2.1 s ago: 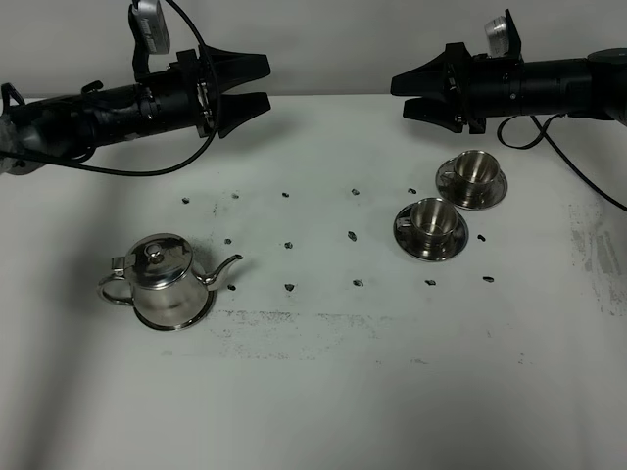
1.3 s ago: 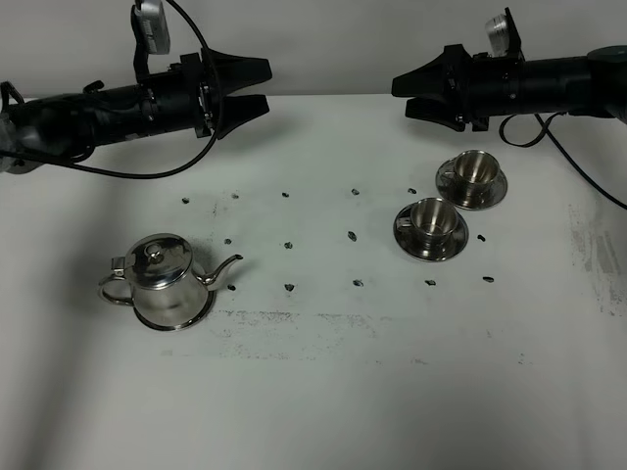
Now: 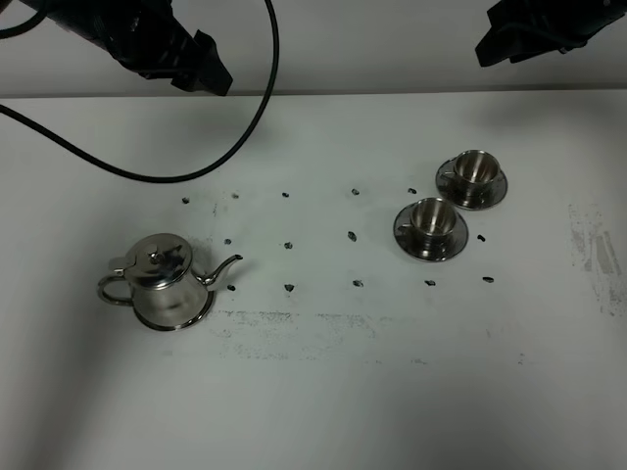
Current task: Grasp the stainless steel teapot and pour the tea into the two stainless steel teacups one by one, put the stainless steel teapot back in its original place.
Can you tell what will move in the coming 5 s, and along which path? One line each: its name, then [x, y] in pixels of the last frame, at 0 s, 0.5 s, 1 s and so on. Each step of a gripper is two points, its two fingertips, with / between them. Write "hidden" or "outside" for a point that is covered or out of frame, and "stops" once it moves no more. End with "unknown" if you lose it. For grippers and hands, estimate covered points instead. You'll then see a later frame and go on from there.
left gripper: [230, 80]/[223, 93] [252, 66]/[240, 82] [226, 99]/[207, 127] [188, 132]/[164, 162] [165, 153]/[141, 180] [161, 154]/[138, 182] [146, 164]/[124, 190] [123, 182]/[102, 205] [97, 244]/[73, 267] [66, 270]/[41, 295] [80, 268]/[64, 292]
right gripper: [478, 57]/[509, 59] [560, 43]/[590, 52] [605, 78]/[615, 96] outside outside outside outside outside outside outside outside

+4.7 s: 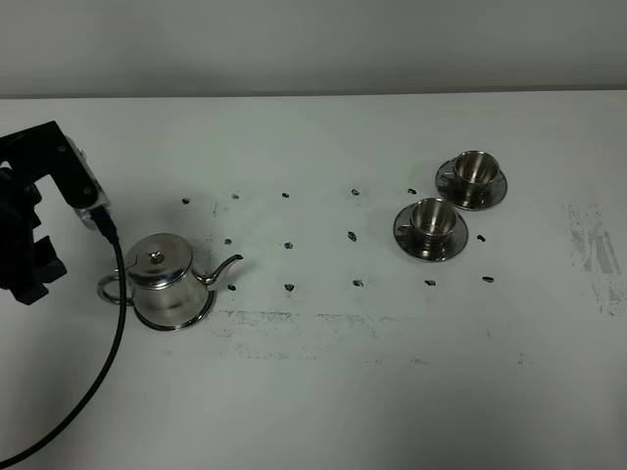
left gripper: [61, 272]/[37, 299] [94, 266]/[84, 288] [108, 275]/[95, 295] [114, 287]/[93, 308] [100, 290]/[70, 308] [98, 288]/[72, 306] [119, 287]/[106, 305] [148, 297]/[137, 314] [158, 300]/[145, 320] [167, 298]/[158, 315] [173, 305]/[161, 321]

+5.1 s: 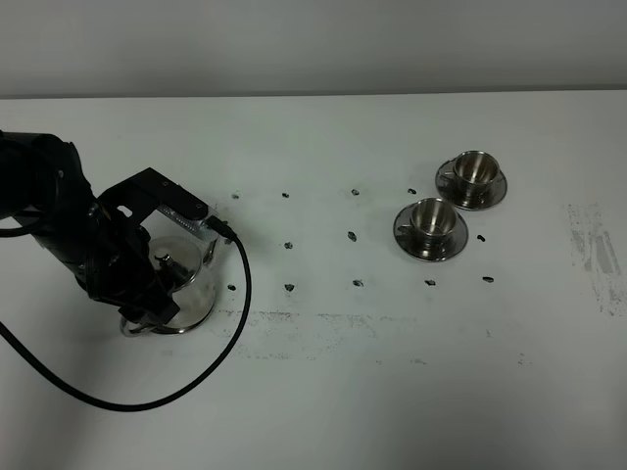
stainless steel teapot: [171, 283] [170, 284] [171, 283] [173, 277] [174, 271] [171, 254] [172, 212] [267, 129] [306, 121] [342, 116] [379, 113]
left gripper: [174, 307]/[162, 323] [173, 311]/[157, 330] [175, 310]/[158, 329] [177, 304]/[163, 320] [179, 299]/[168, 311] [172, 287]/[161, 298] [169, 251]/[159, 261] [255, 168]/[246, 177] [288, 154]/[279, 163] [318, 144]/[310, 152] [348, 136]/[341, 144]

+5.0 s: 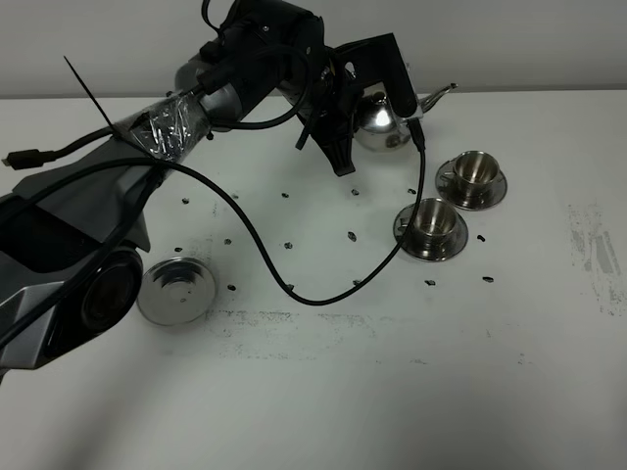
stainless steel teapot: [382, 114] [391, 113] [385, 117] [392, 118] [388, 126] [391, 124] [400, 123] [406, 124] [410, 125] [414, 124] [414, 121]
left gripper: [351, 137]/[344, 145] [354, 126]/[349, 135] [351, 119]/[346, 129] [356, 115]/[351, 125] [354, 119]/[349, 129] [357, 116]/[352, 126] [366, 115]/[361, 125] [373, 115]/[368, 125] [378, 116]/[374, 126] [382, 115]/[377, 125] [383, 111]/[378, 121]

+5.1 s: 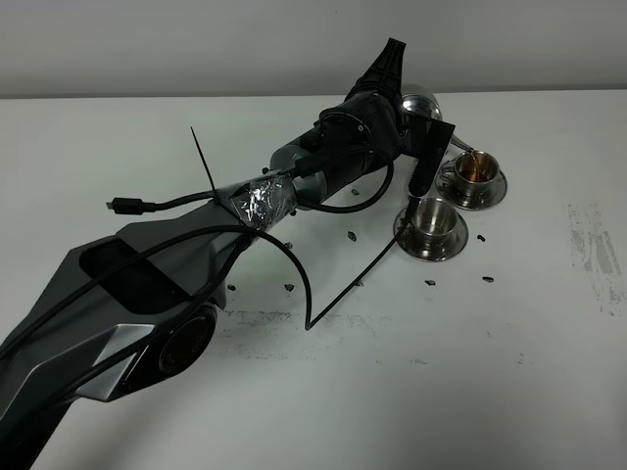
stainless steel teapot: [413, 119] [415, 118] [414, 116] [412, 114] [411, 114] [411, 113] [411, 113] [411, 113] [411, 112] [400, 114] [388, 117]
left gripper: [383, 110]/[378, 119] [385, 109]/[380, 118] [384, 106]/[379, 116] [383, 104]/[378, 113] [383, 103]/[377, 112] [384, 101]/[378, 110] [385, 101]/[378, 110] [385, 101]/[378, 110] [385, 100]/[378, 109] [375, 115]/[367, 123] [363, 131]/[356, 139]

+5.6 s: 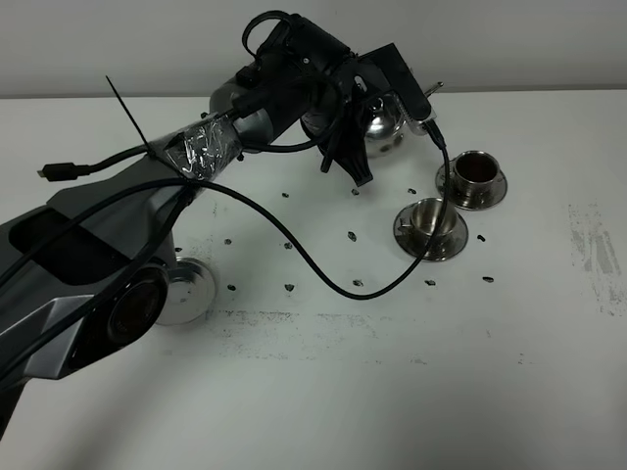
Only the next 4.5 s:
stainless steel teapot: [374, 119] [376, 142] [365, 157] [358, 137] [354, 145] [353, 167] [349, 164] [360, 164] [362, 163] [364, 162]
left gripper: [351, 149]/[343, 157] [354, 175]/[346, 183] [347, 188]/[338, 196] [336, 169]/[327, 177] [324, 167]/[316, 176] [314, 177]/[308, 187] [310, 162]/[303, 171] [323, 157]/[316, 166] [328, 152]/[320, 160] [332, 147]/[324, 155]

